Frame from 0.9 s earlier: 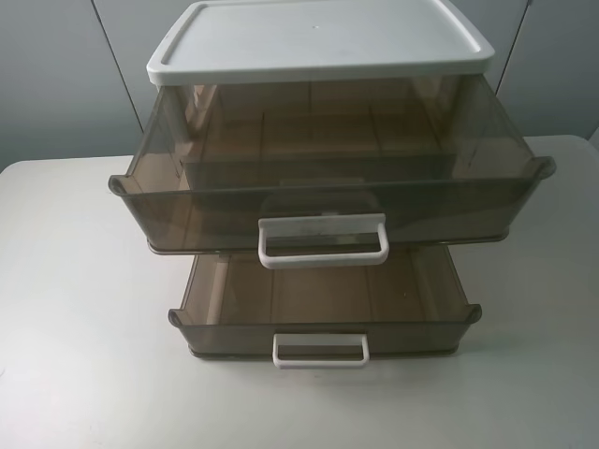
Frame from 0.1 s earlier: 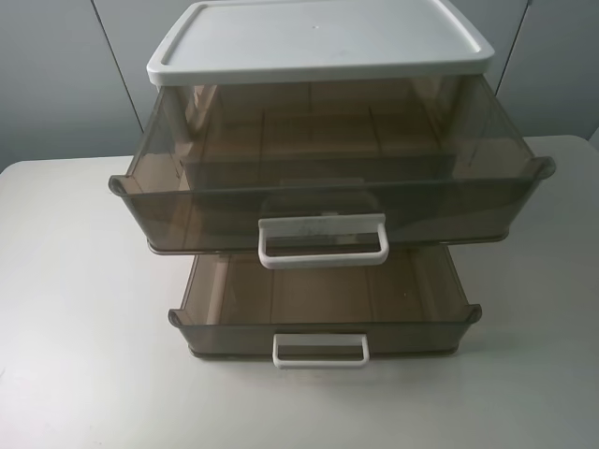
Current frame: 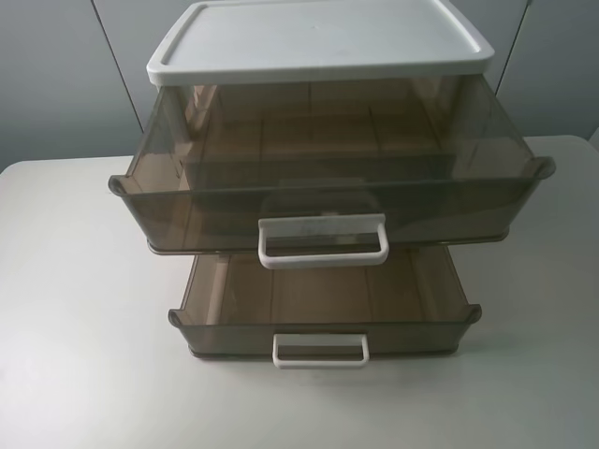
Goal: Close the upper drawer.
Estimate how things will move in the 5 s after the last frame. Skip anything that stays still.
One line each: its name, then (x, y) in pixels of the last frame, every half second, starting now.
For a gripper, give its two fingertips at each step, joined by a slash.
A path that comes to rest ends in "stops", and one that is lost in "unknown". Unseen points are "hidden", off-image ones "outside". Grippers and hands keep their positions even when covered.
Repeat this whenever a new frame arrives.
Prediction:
translucent brown drawer with white handle: (326, 165) (326, 165) (326, 165) (326, 165) (324, 151) (322, 126) (321, 120) (320, 114) stops
black robot gripper: outside outside outside (294, 382)/(359, 415) (300, 337)/(359, 366) (312, 258)/(358, 277) (325, 250)/(351, 283) (337, 245)/(344, 293) outside outside outside

